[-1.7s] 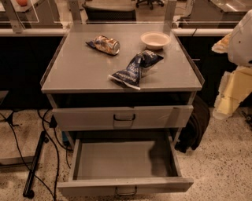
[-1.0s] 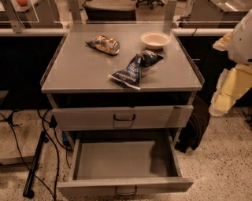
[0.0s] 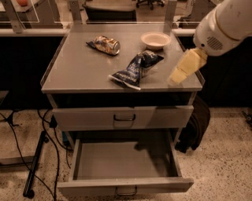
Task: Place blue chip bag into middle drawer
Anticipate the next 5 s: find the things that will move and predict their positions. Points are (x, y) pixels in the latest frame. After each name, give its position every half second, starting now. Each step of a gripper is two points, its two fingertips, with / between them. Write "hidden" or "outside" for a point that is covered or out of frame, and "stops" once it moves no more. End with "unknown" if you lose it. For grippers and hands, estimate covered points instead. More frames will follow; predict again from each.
blue chip bag: (136, 69) (136, 69) (136, 69) (136, 69) (136, 69) (136, 69) (135, 69) (132, 69) (130, 66) (131, 63) (134, 60)
robot gripper with yellow fingers: (170, 82)/(195, 35) (161, 76)/(185, 35) (155, 76)/(176, 38) (149, 79)/(169, 44) (141, 79)/(161, 47) (133, 79)/(153, 49) (128, 79)/(147, 51) (126, 79)/(142, 55) (130, 74)/(138, 61) (134, 69)/(137, 65) (140, 65)/(142, 61)

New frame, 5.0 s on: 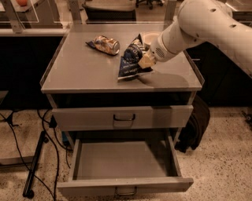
blue chip bag: (134, 60) (136, 61) (138, 62) (142, 66) (146, 71) (148, 88) (149, 105) (147, 122) (144, 129) (144, 135) (145, 147)
robot gripper with yellow fingers: (140, 65)/(142, 61) (142, 65)/(144, 62) (144, 66)/(146, 62) (149, 70)/(152, 66) (155, 75)/(157, 70) (155, 92)/(158, 88) (156, 109)/(159, 105) (154, 127)/(156, 123) (150, 134)/(153, 130) (151, 140)/(153, 136) (152, 153)/(154, 148)

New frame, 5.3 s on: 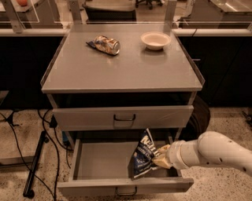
blue chip bag: (146, 155) (144, 155) (144, 154) (141, 151) (137, 151) (133, 152) (130, 152) (128, 152) (127, 152) stops
robot gripper with yellow fingers: (153, 161)/(155, 156) (152, 161)/(153, 156) (151, 160)/(153, 155) (148, 157)/(150, 153) (143, 155)/(145, 151) (139, 155)/(141, 151) (135, 155)/(137, 151) (134, 156)/(136, 151) (132, 156)/(134, 151) stops

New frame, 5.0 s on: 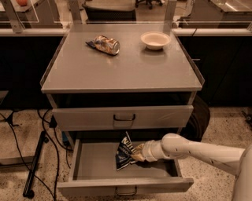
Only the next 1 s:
robot gripper with yellow fingers: (131, 156)/(133, 152) (130, 160)/(136, 147) (128, 171)/(142, 139)

